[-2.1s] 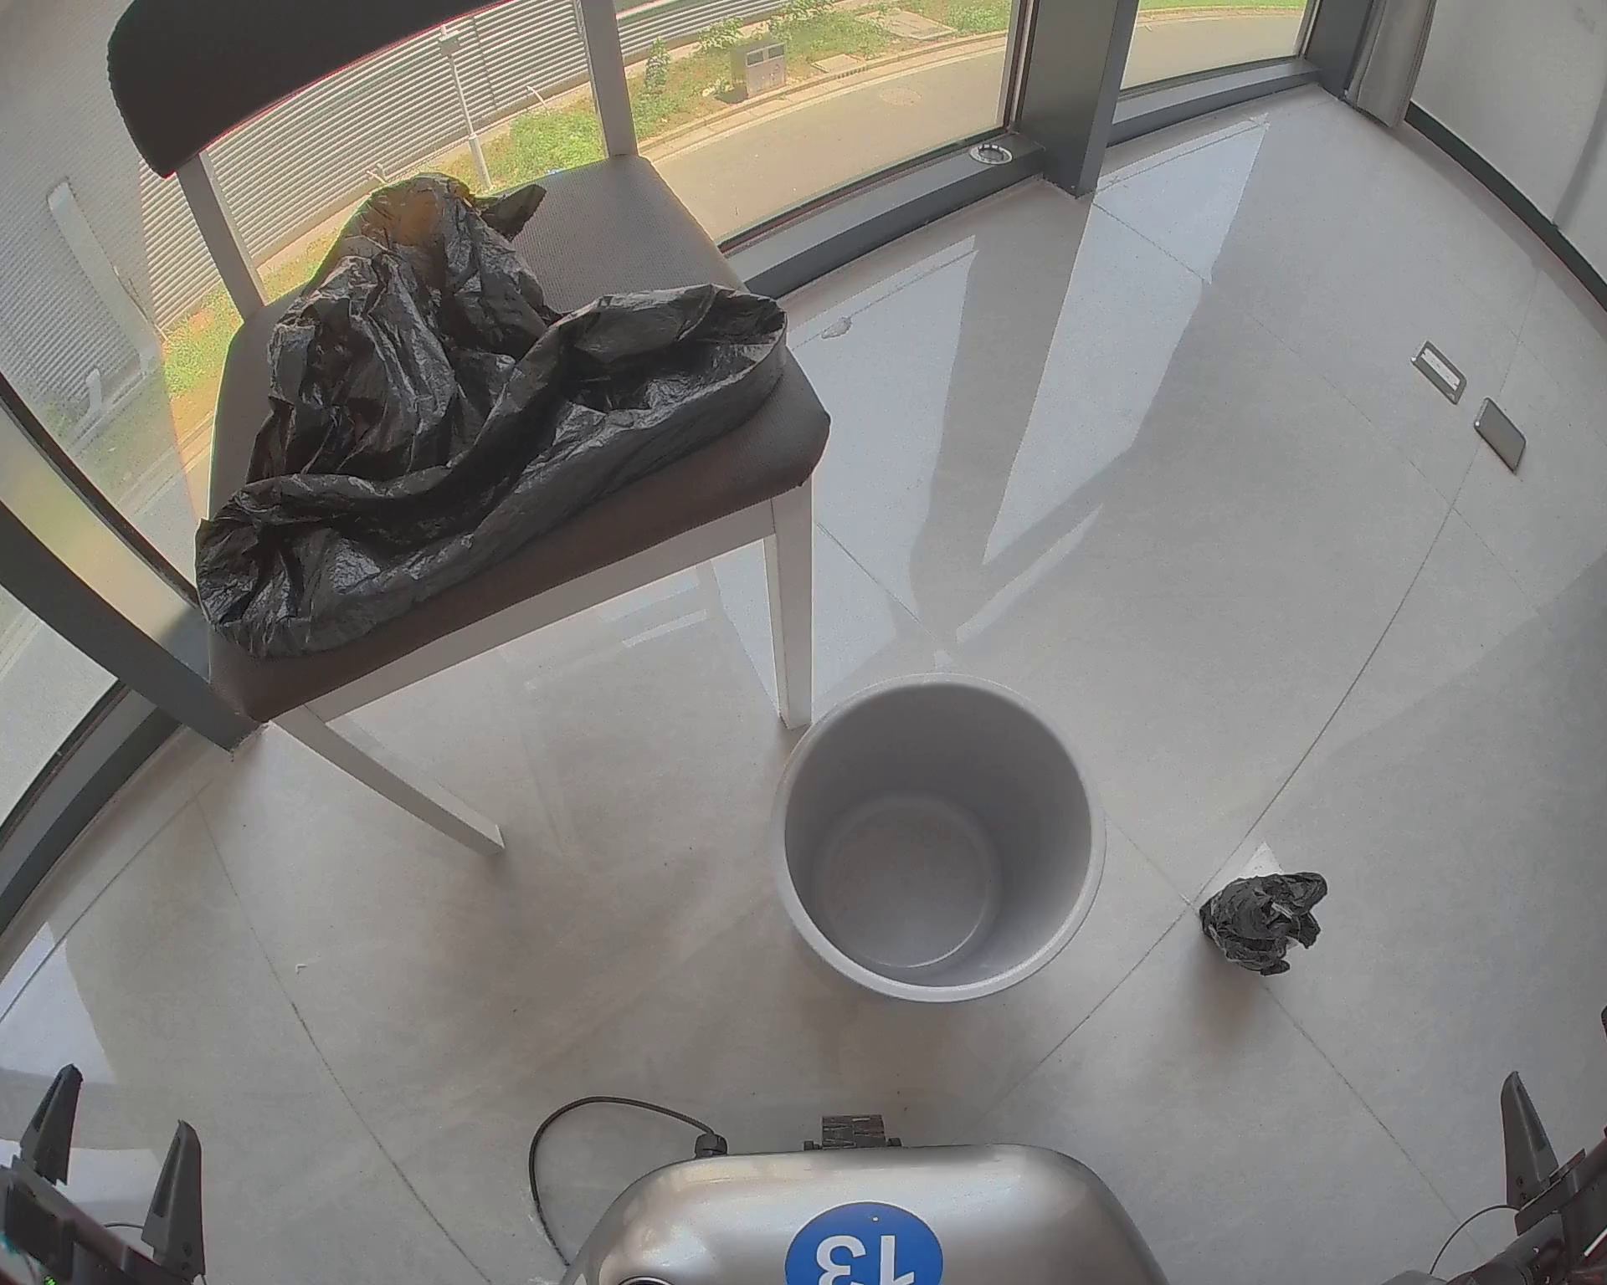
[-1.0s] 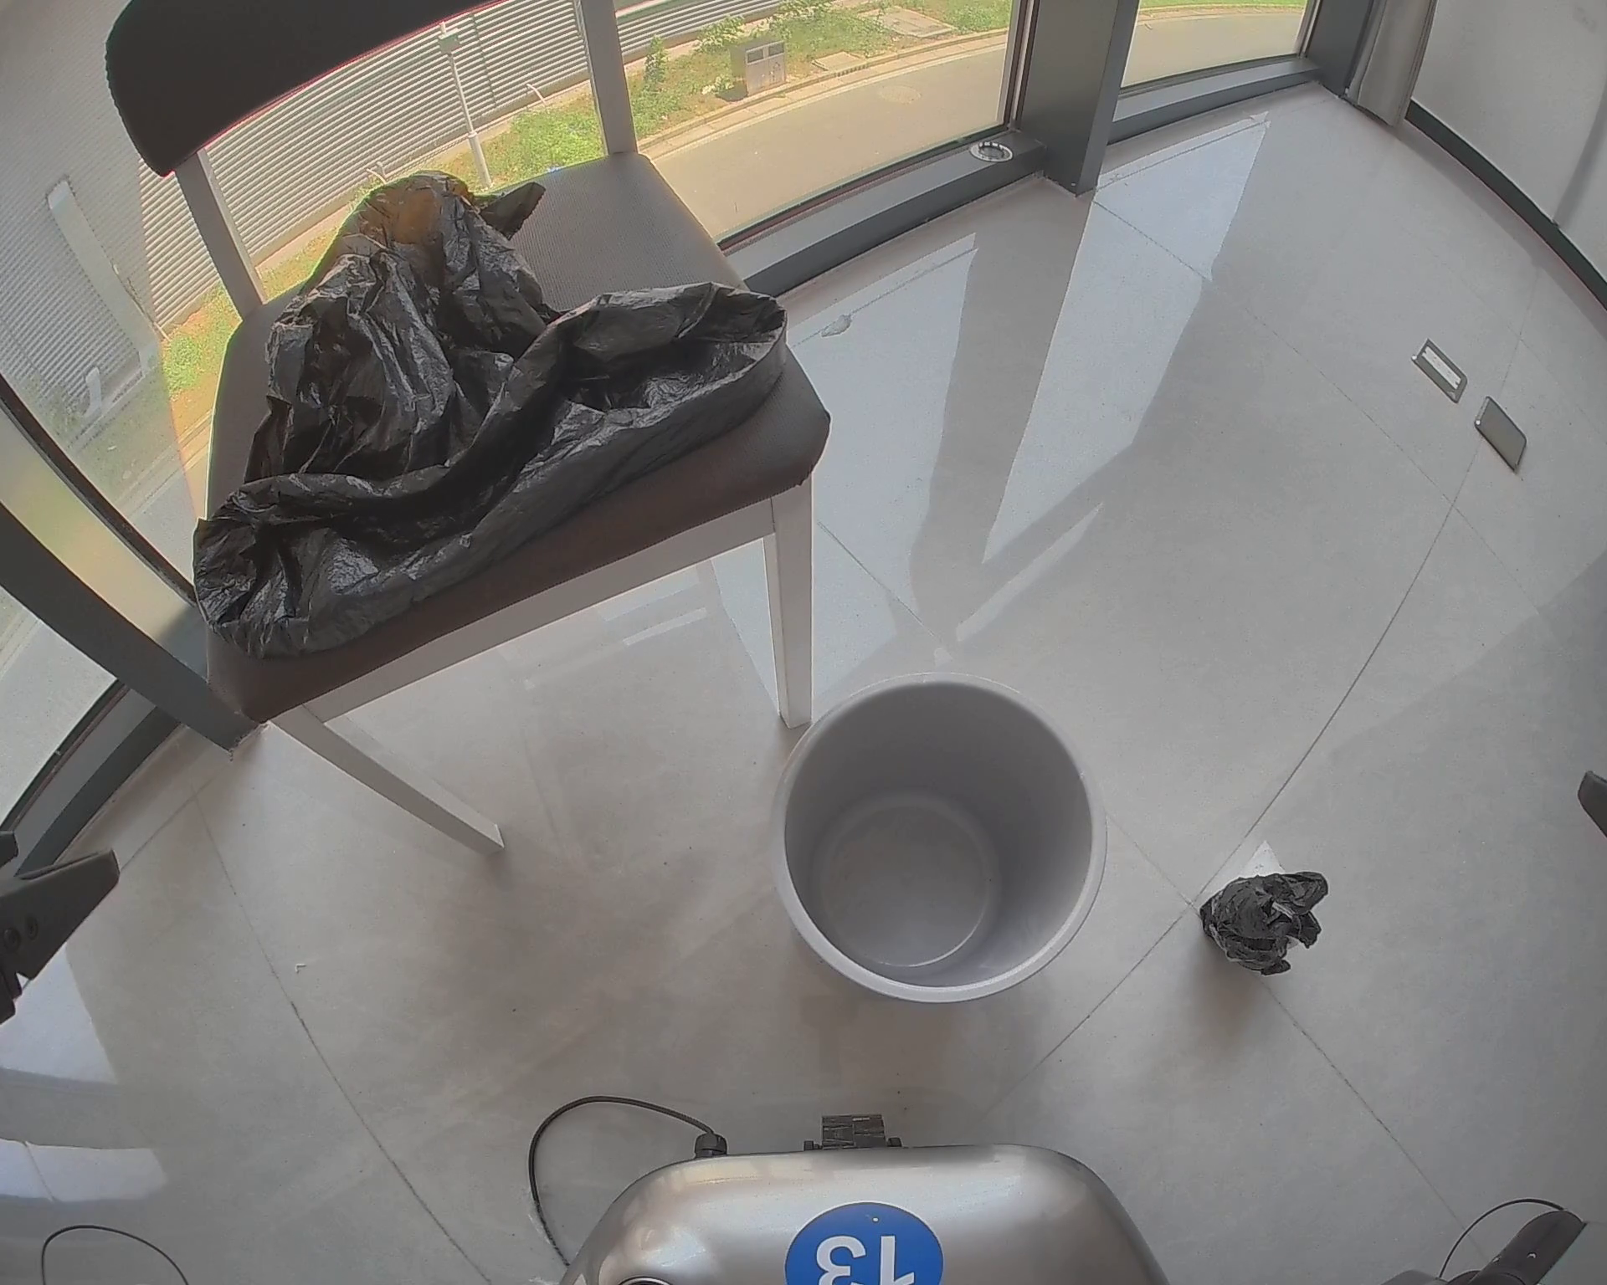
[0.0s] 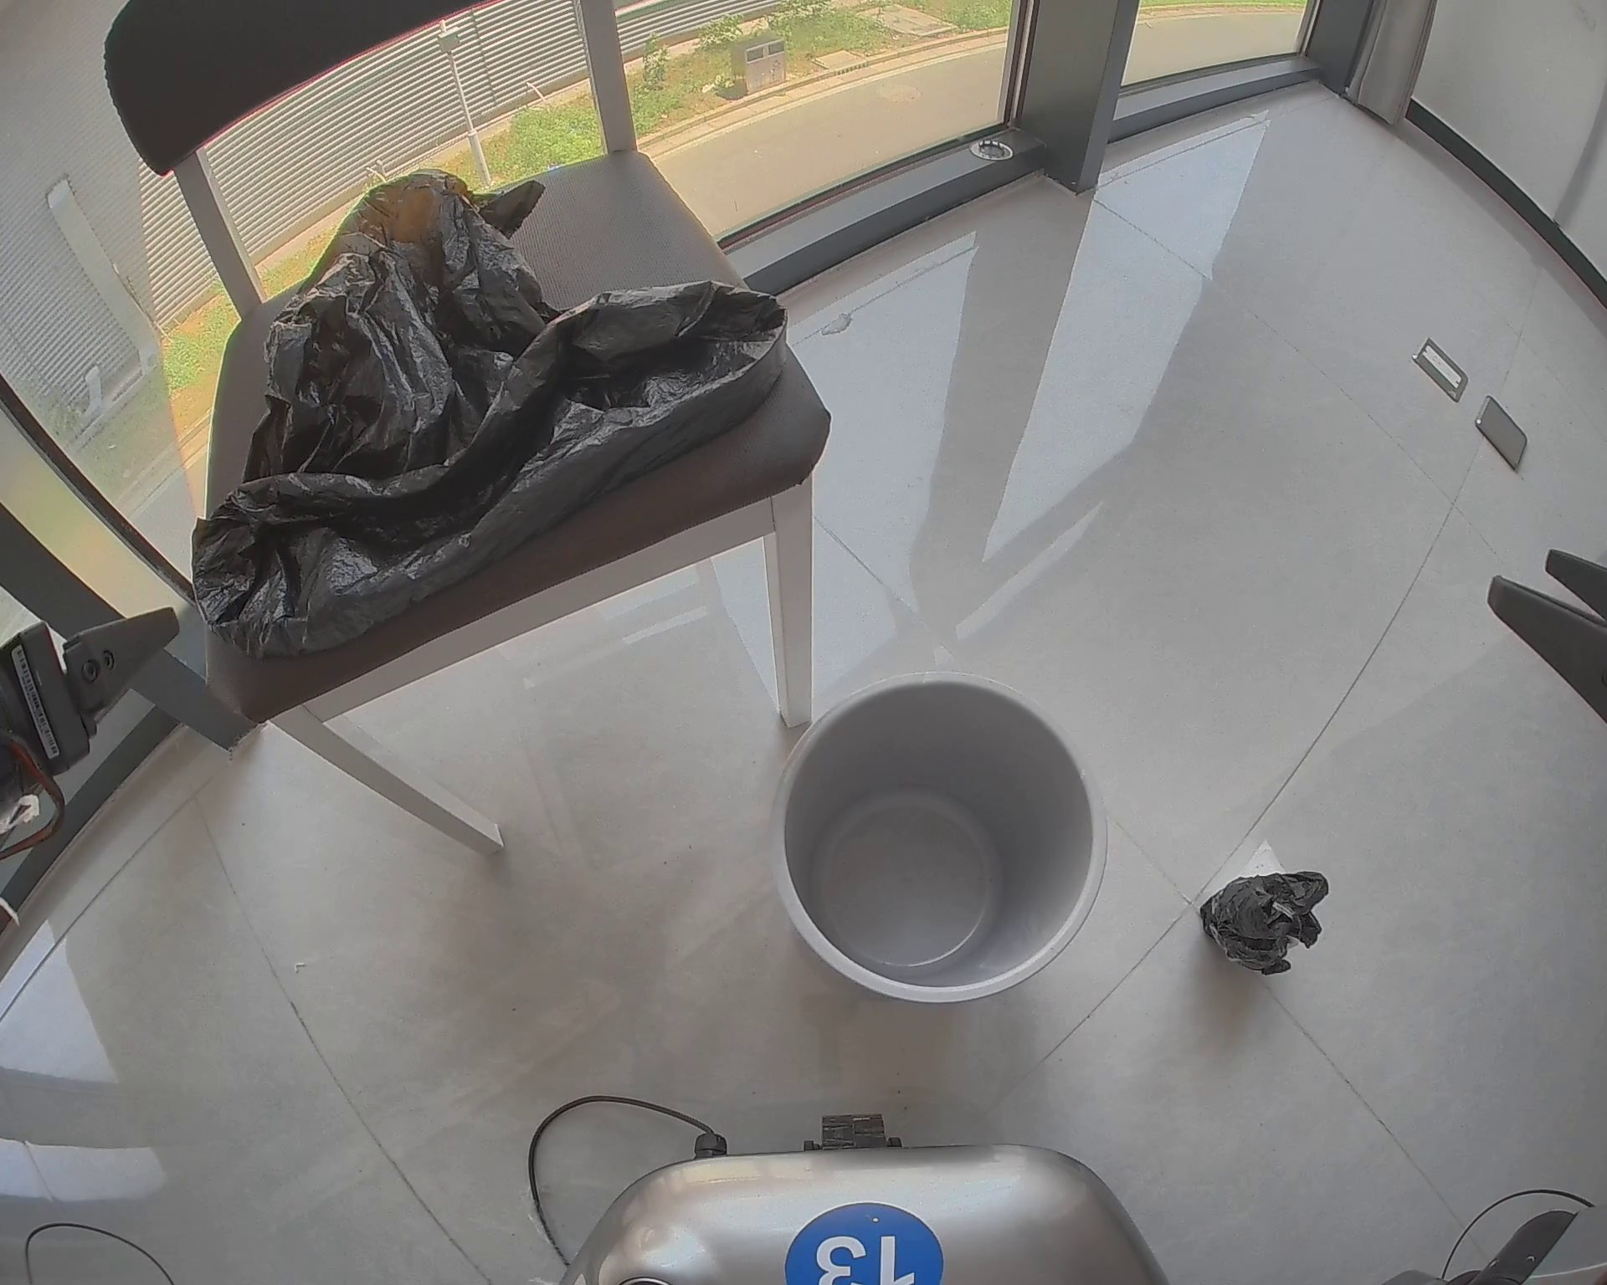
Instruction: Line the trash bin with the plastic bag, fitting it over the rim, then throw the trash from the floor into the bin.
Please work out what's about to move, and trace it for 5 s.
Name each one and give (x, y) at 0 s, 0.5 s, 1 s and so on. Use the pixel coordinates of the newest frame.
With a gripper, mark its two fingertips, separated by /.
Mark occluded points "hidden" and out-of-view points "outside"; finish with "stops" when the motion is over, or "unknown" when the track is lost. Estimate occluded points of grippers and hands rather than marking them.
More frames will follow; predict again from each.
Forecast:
black plastic bag: (457, 417) (457, 417) (457, 417) (459, 416) (461, 415) (469, 413) (486, 410) (504, 407) (543, 411) (609, 392) (683, 366)
robot's left gripper: (76, 680)/(175, 631) (108, 659)/(213, 620) (135, 631)/(244, 587) (161, 615)/(272, 569) (197, 590)/(309, 545) (210, 588)/(323, 545) (237, 571)/(284, 553) (290, 553)/(300, 550) (355, 518)/(364, 516) (480, 377)/(491, 374) (604, 231)/(617, 224)
robot's right gripper: (1501, 580)/(1553, 558) (1448, 536)/(1501, 514) (1449, 521)/(1496, 497) (1461, 530)/(1503, 501) (1482, 518)/(1518, 491) (1486, 529)/(1521, 499) (1482, 539)/(1518, 508) (1473, 555)/(1513, 516) (1435, 589)/(1494, 532) (1357, 648)/(1426, 593) (1259, 756)/(1338, 667)

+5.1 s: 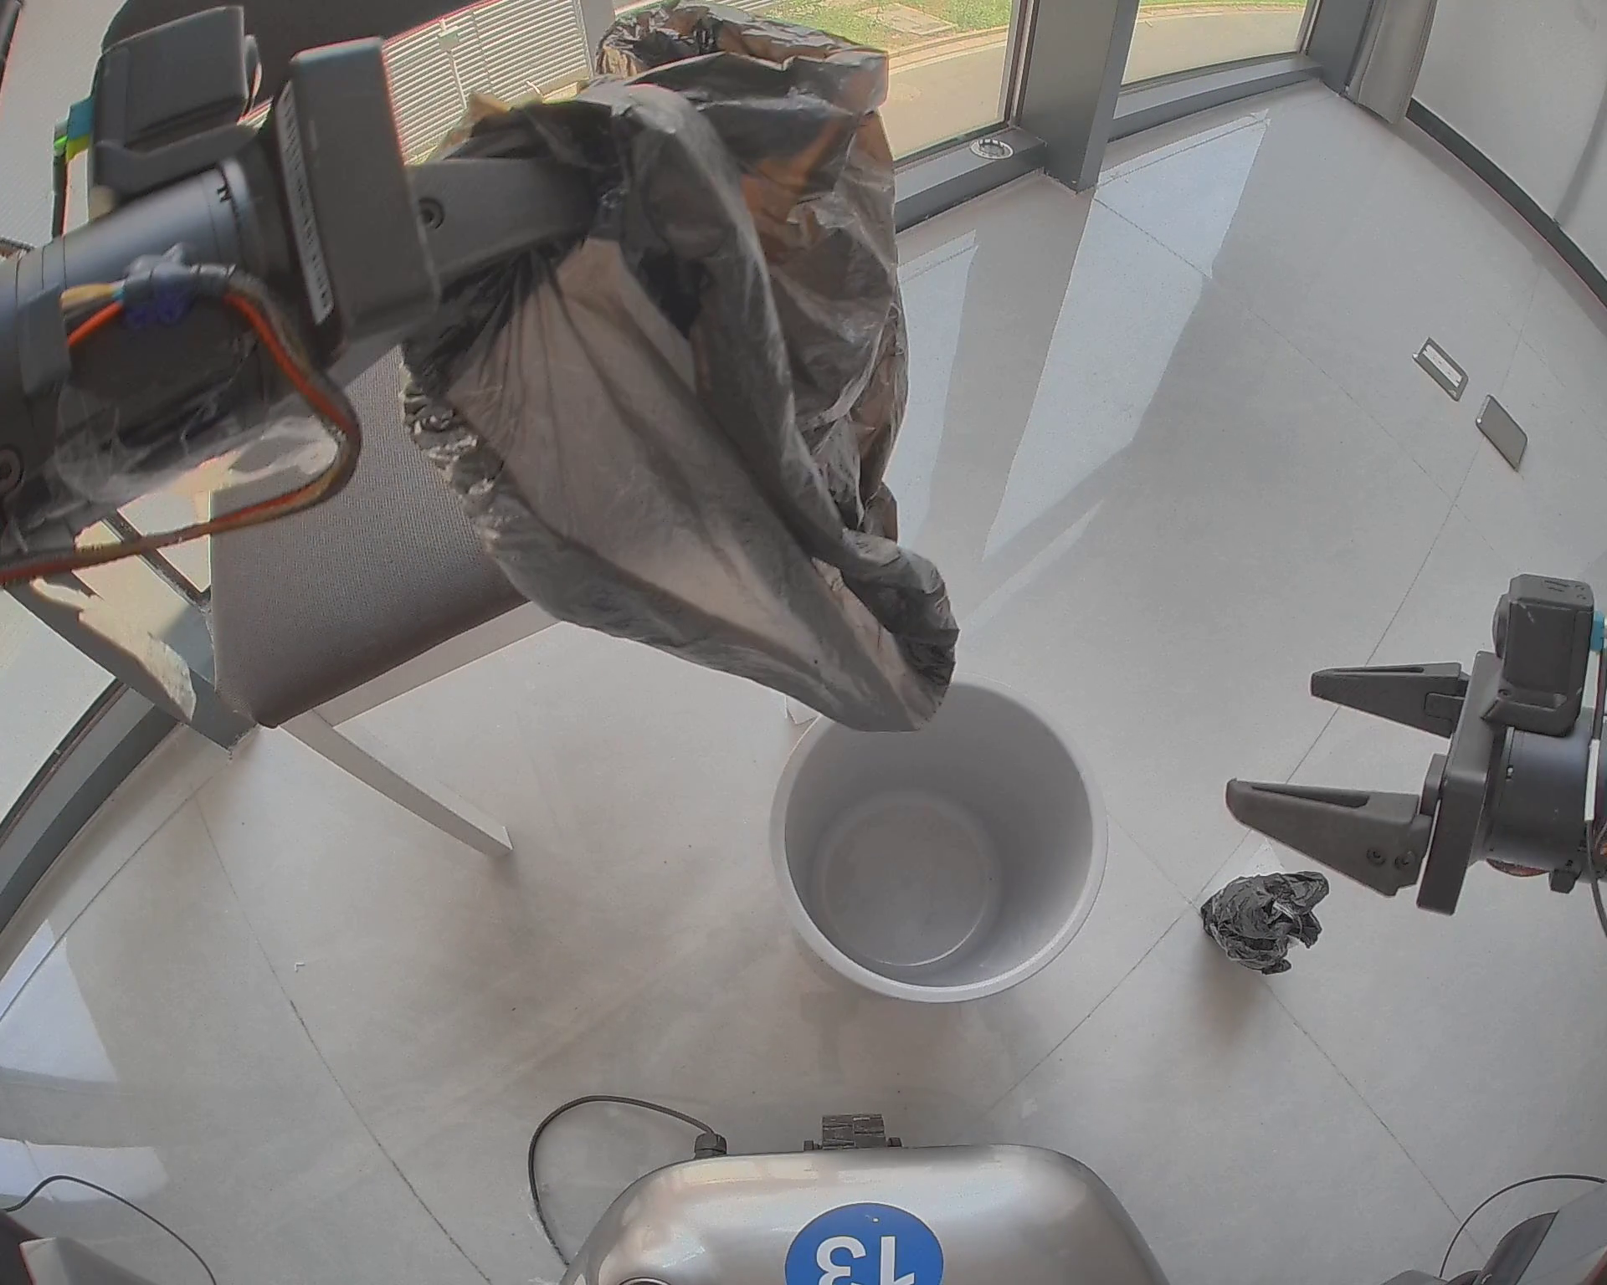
black plastic bag: (698, 361) (733, 306) (824, 339) (803, 447) (723, 442) (698, 351) (695, 375) (699, 396) (715, 415) (730, 433) (834, 580)
robot's left gripper: (624, 200)/(638, 192) (701, 94)/(715, 84) (828, 35)/(846, 22) (841, 322)/(859, 316) (686, 266)/(697, 260) (682, 138)/(692, 129) (682, 194)/(691, 186) (664, 171)/(673, 163) (663, 118)/(672, 109) (679, 188)/(688, 180) (731, 599)/(741, 601)
robot's right gripper: (1236, 783)/(1316, 684) (1141, 880)/(1231, 761) (1096, 776)/(1196, 690) (1101, 719)/(1202, 644) (1057, 865)/(1151, 757) (982, 810)/(1084, 717) (966, 641)/(1068, 588) (901, 682)/(1007, 624) (844, 614)/(914, 586) (894, 687)/(899, 684) (1082, 766)/(1086, 762)

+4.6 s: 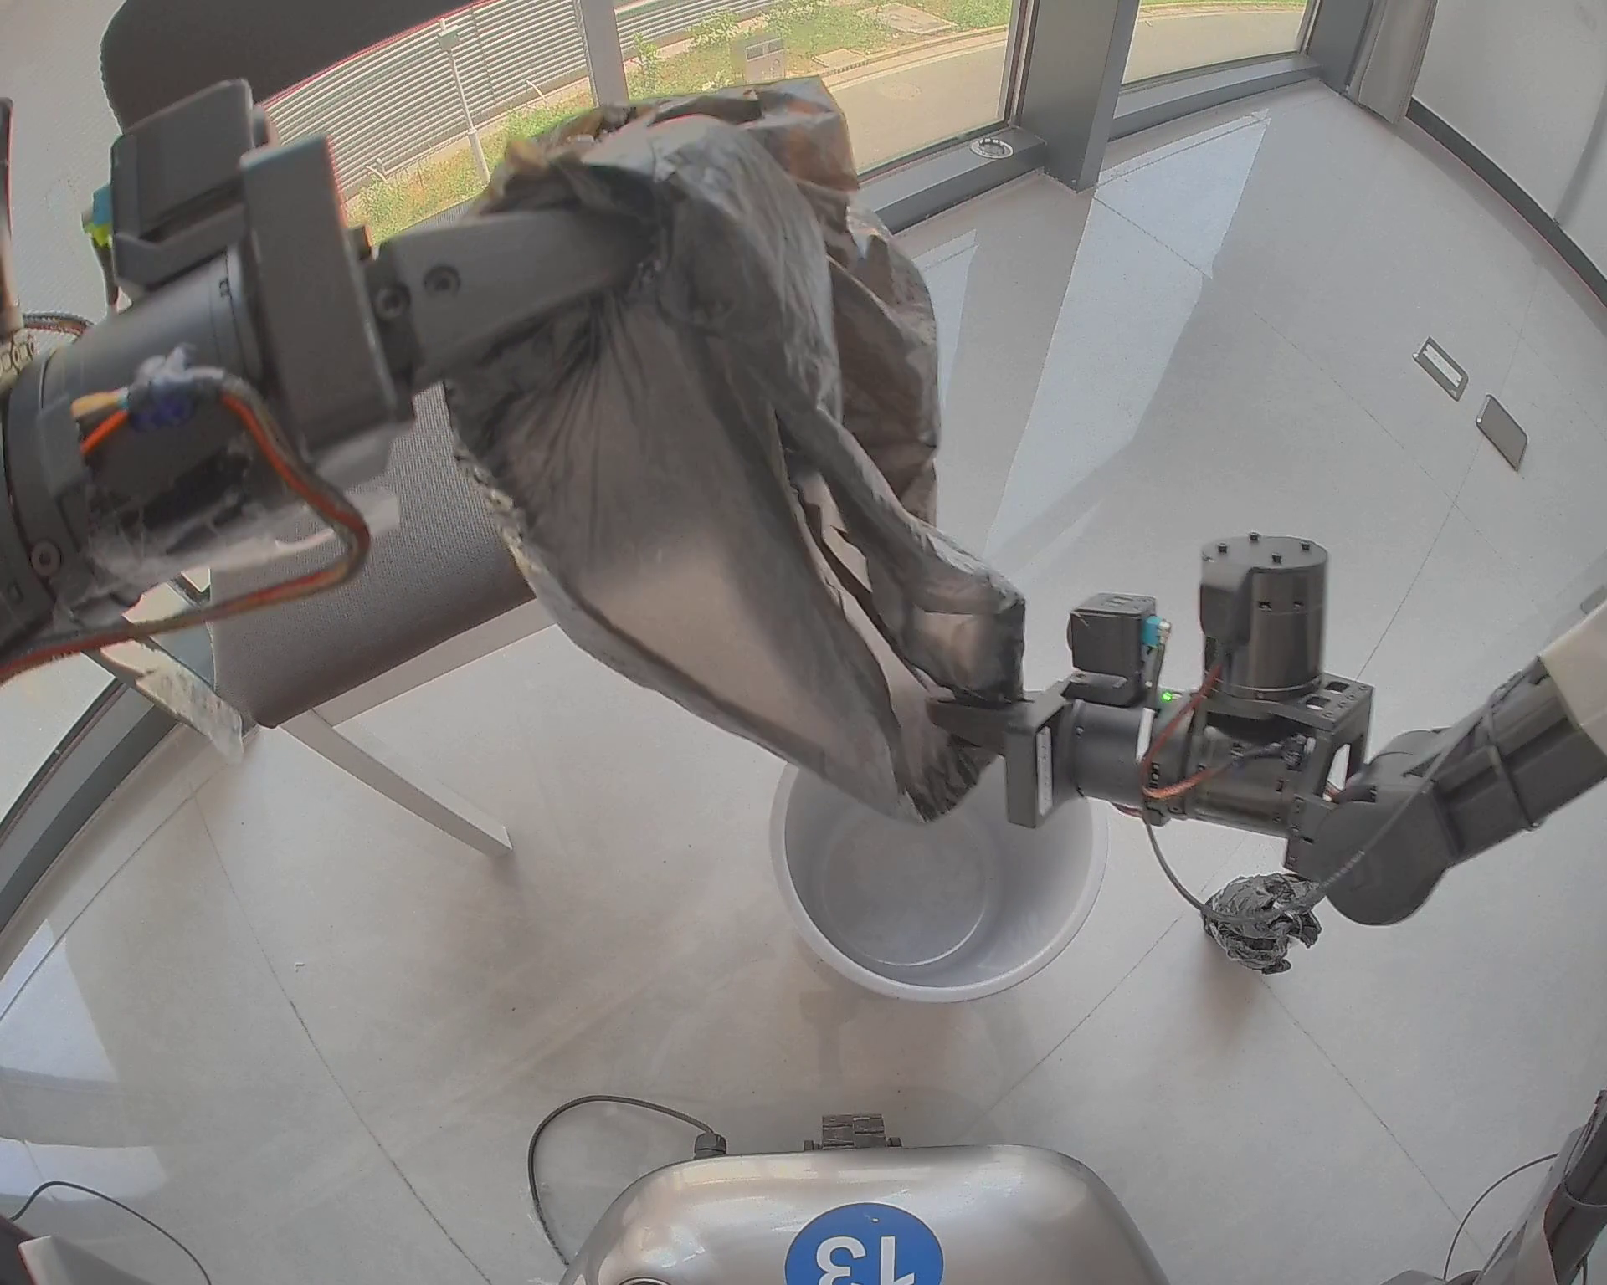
black plastic bag: (733, 437) (859, 616) (984, 795) (1079, 944) (1051, 969) (1031, 964) (1042, 930) (1020, 892) (988, 871) (976, 837) (949, 814)
robot's left gripper: (688, 250)/(697, 243) (754, 640)/(765, 643) (954, 871)/(967, 878) (921, 1054)/(933, 1060) (905, 1061)/(916, 1065) (898, 1014)/(909, 1016) (935, 927)/(944, 928) (853, 860)/(861, 860) (827, 851)/(835, 851) (823, 796)/(830, 795) (779, 773)/(786, 772)
robot's right gripper: (928, 708)/(932, 705) (1118, 779)/(1122, 775) (1282, 862)/(1286, 857) (1309, 1059)/(1312, 1054) (1260, 1064)/(1263, 1059) (1156, 1016)/(1160, 1011) (1213, 992)/(1216, 989) (1184, 917)/(1187, 914) (1126, 885)/(1129, 882) (1122, 845)/(1125, 843) (1120, 811)/(1127, 808)

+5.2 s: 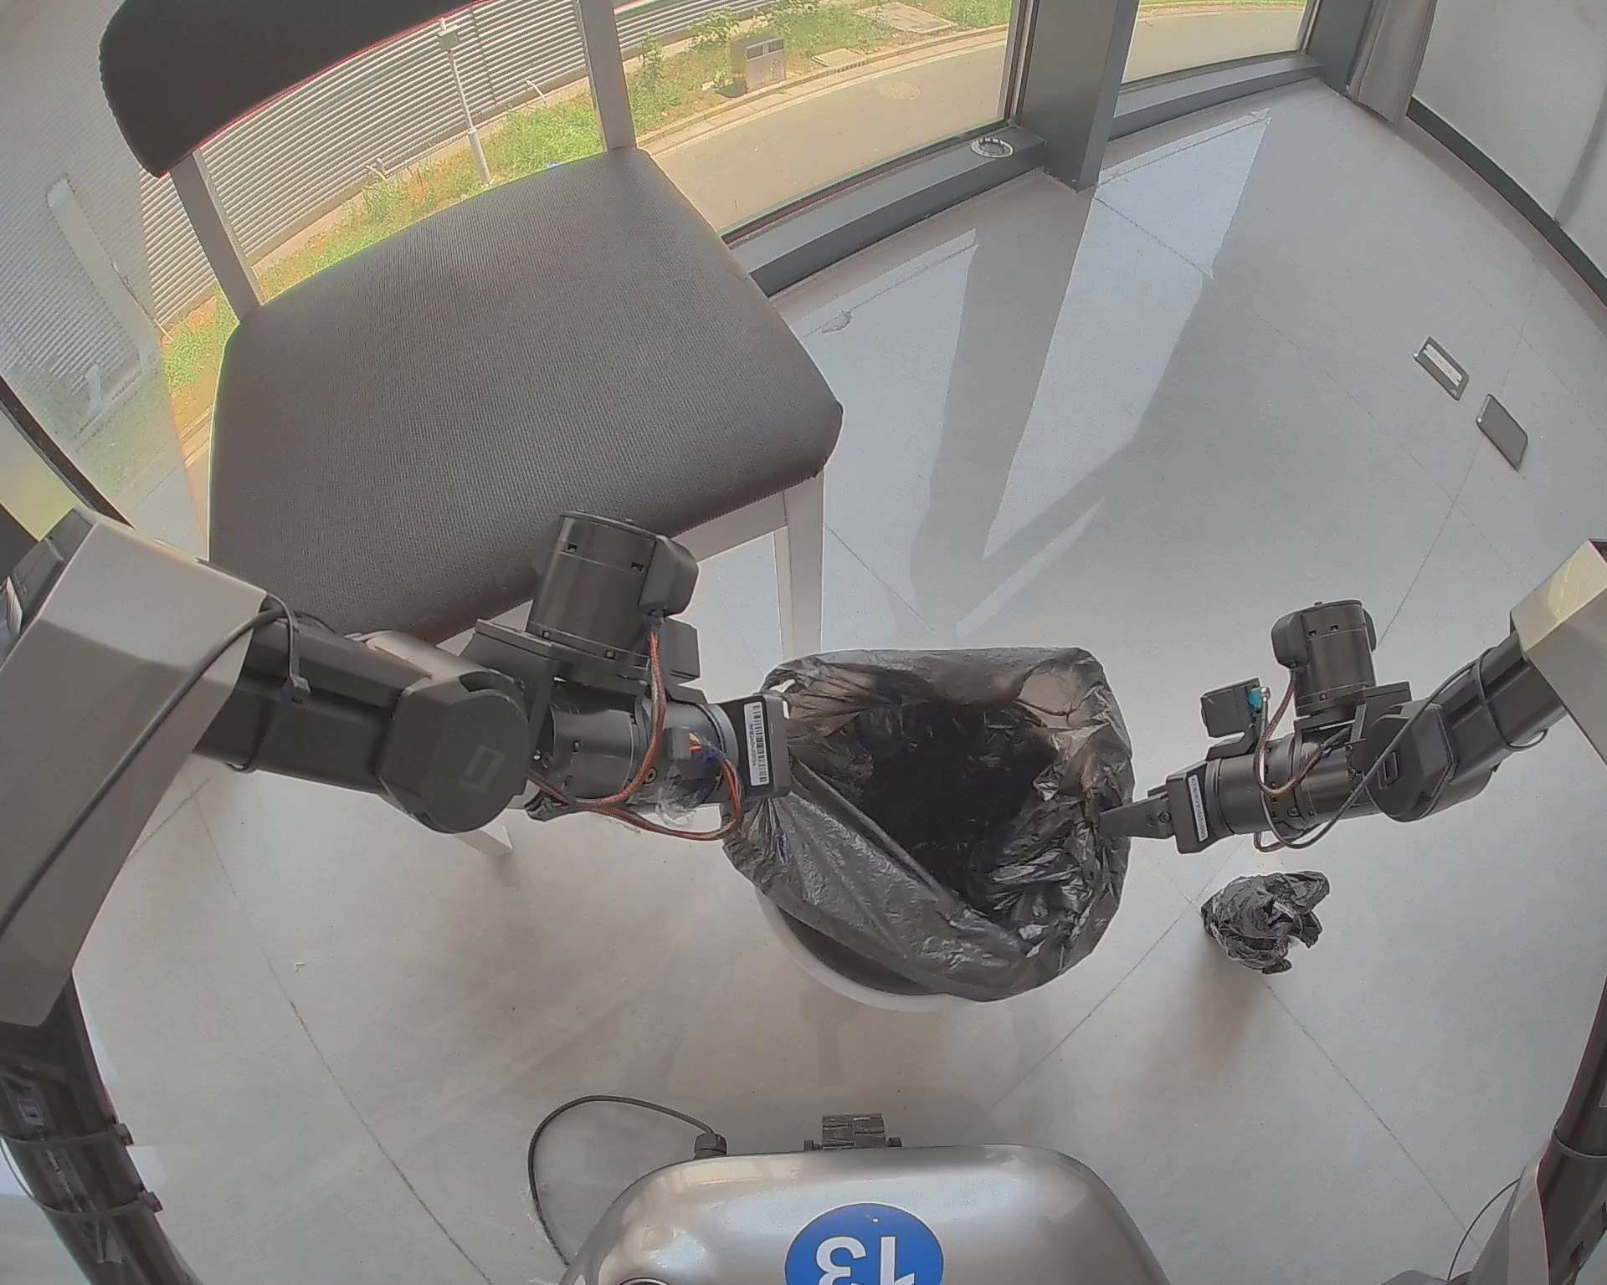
black plastic bag: (934, 811) (919, 813) (915, 817) (913, 819) (911, 821) (909, 821) (904, 826) (909, 834) stops
robot's left gripper: (777, 770)/(785, 769) (764, 761)/(771, 760) (722, 752)/(764, 745) (660, 755)/(787, 731) (646, 740)/(777, 716) (642, 734)/(774, 710) (657, 729)/(792, 706) (665, 762)/(804, 745) (651, 801)/(788, 808) (597, 777)/(734, 777) (567, 720)/(709, 713)
robot's right gripper: (1095, 821)/(1149, 798) (1083, 815)/(1157, 781) (1094, 821)/(1168, 783) (1059, 772)/(1135, 730) (920, 715)/(1005, 676) (874, 768)/(962, 729) (804, 683)/(893, 645) (774, 700)/(866, 659) (864, 812)/(951, 756) (860, 882)/(944, 809) (851, 957)/(930, 878)

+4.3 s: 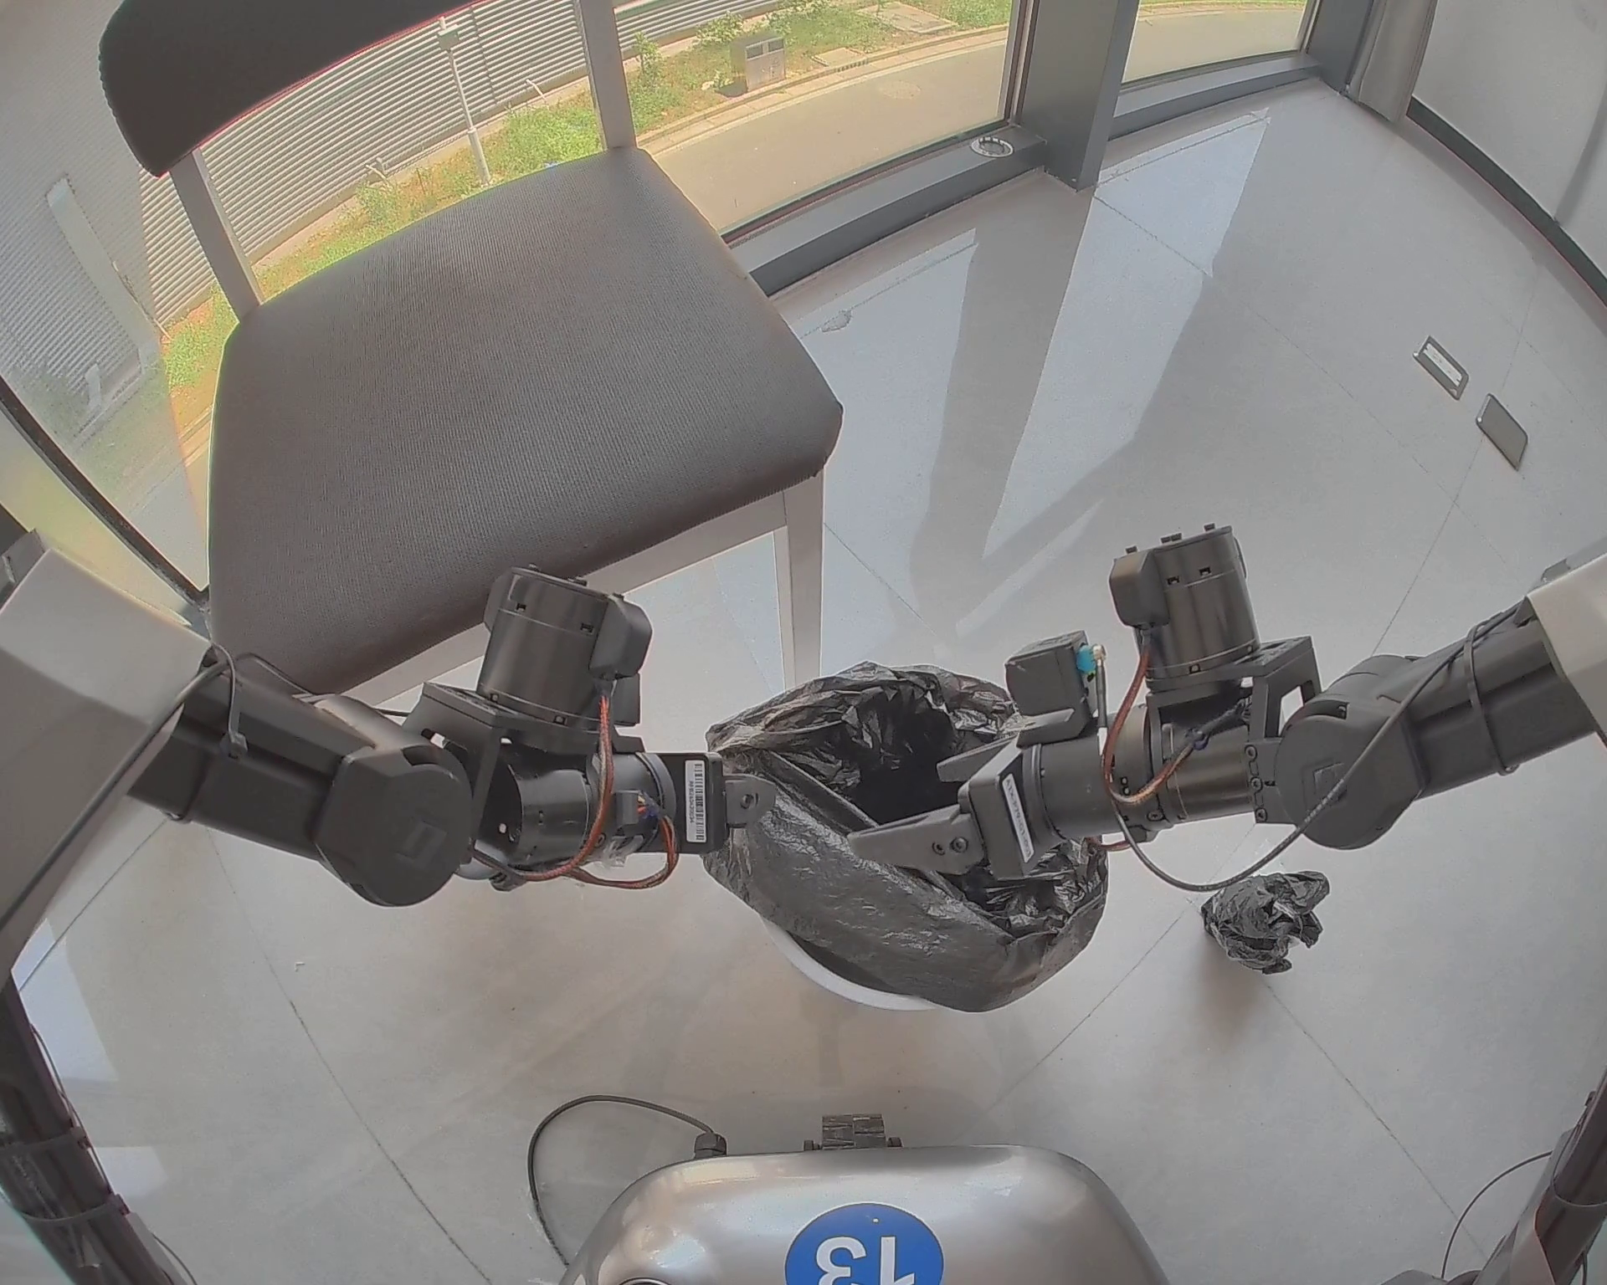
robot's left gripper: (632, 798)/(770, 802) (570, 745)/(709, 740) (562, 708)/(705, 700) stops
robot's right gripper: (855, 839)/(941, 774) (867, 926)/(947, 850) (832, 976)/(902, 901) (842, 948)/(845, 944) (773, 990)/(777, 986) (781, 970)/(785, 965) (759, 1010)/(835, 919) (753, 1006)/(821, 926) (775, 956)/(779, 951) (713, 976)/(717, 972) (728, 939)/(762, 904)

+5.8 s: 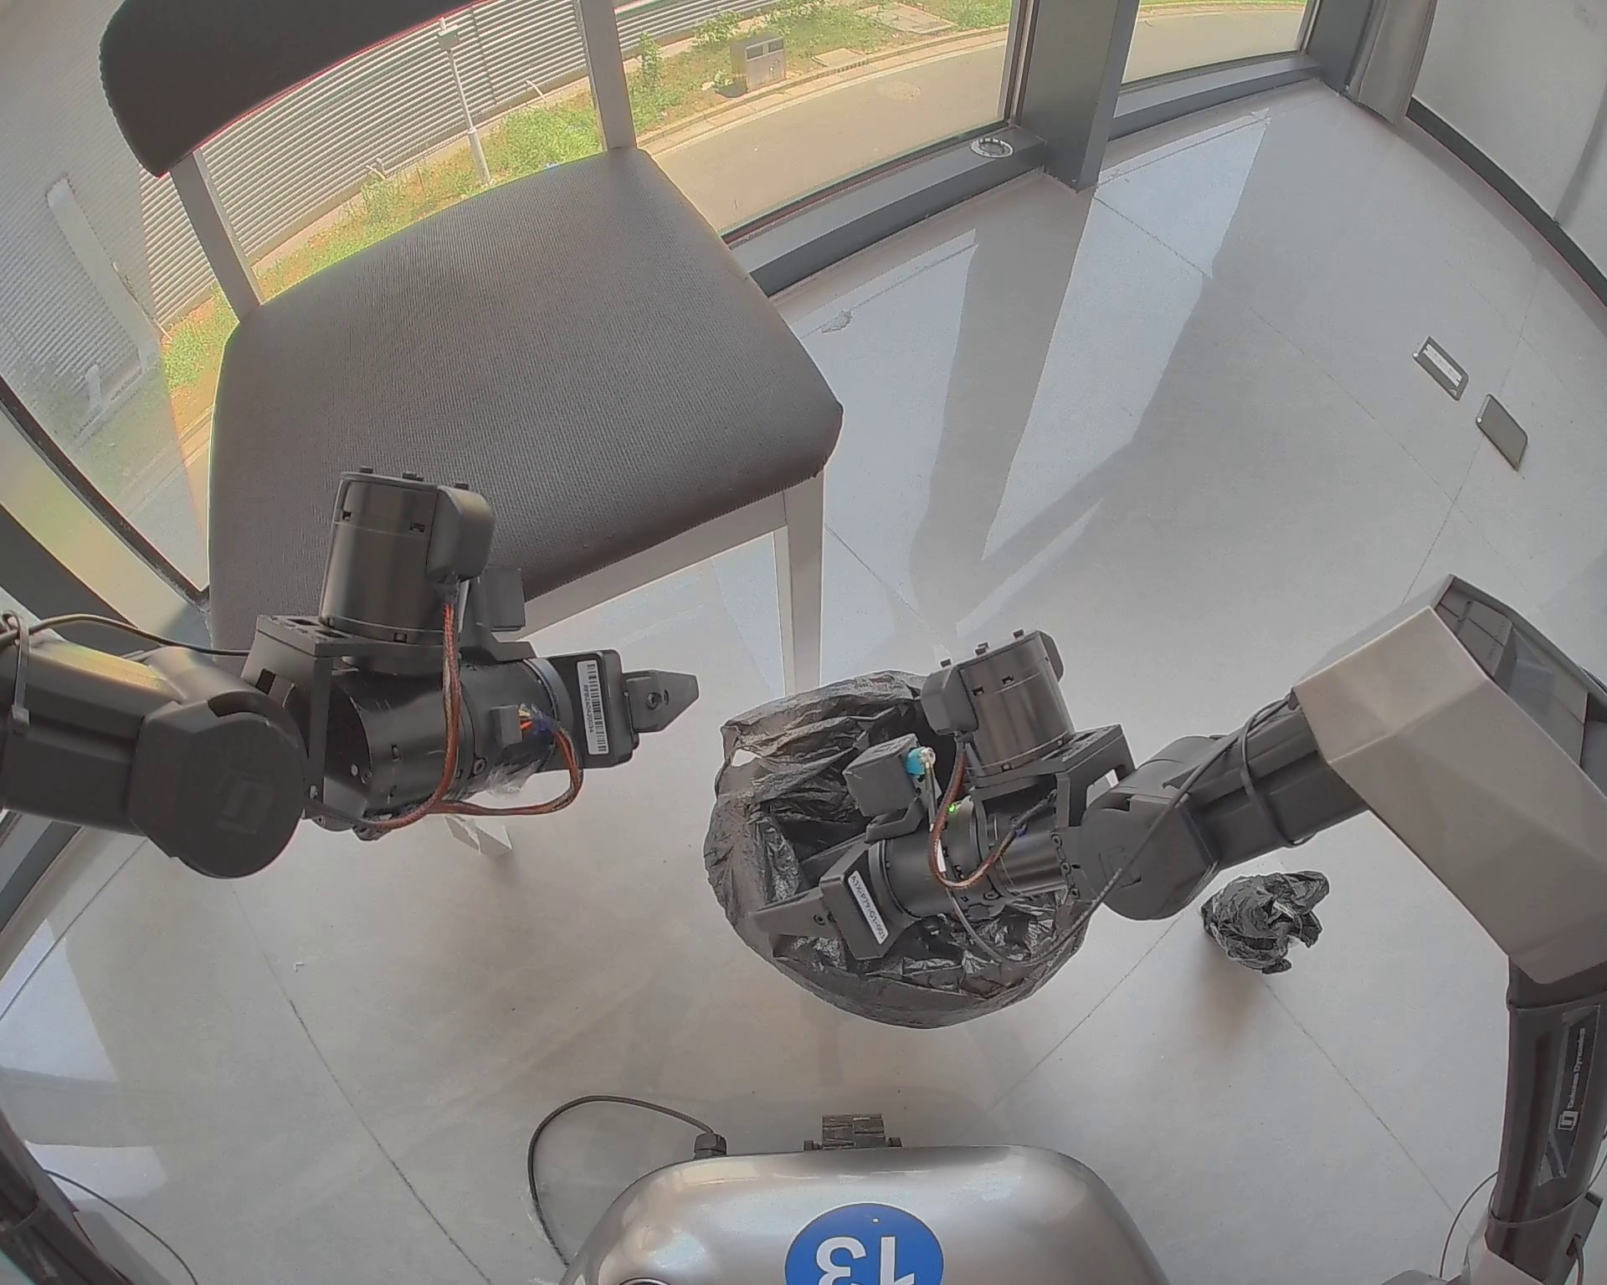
robot's right gripper: (754, 916)/(804, 871) (734, 905)/(737, 902) (712, 892)/(746, 866) (726, 916)/(810, 850) (736, 918)/(808, 859) (764, 895)/(767, 892) (696, 897)/(699, 894) (649, 950)/(716, 890) (711, 918)/(798, 851) (756, 995)/(839, 924) (716, 1060)/(797, 977)

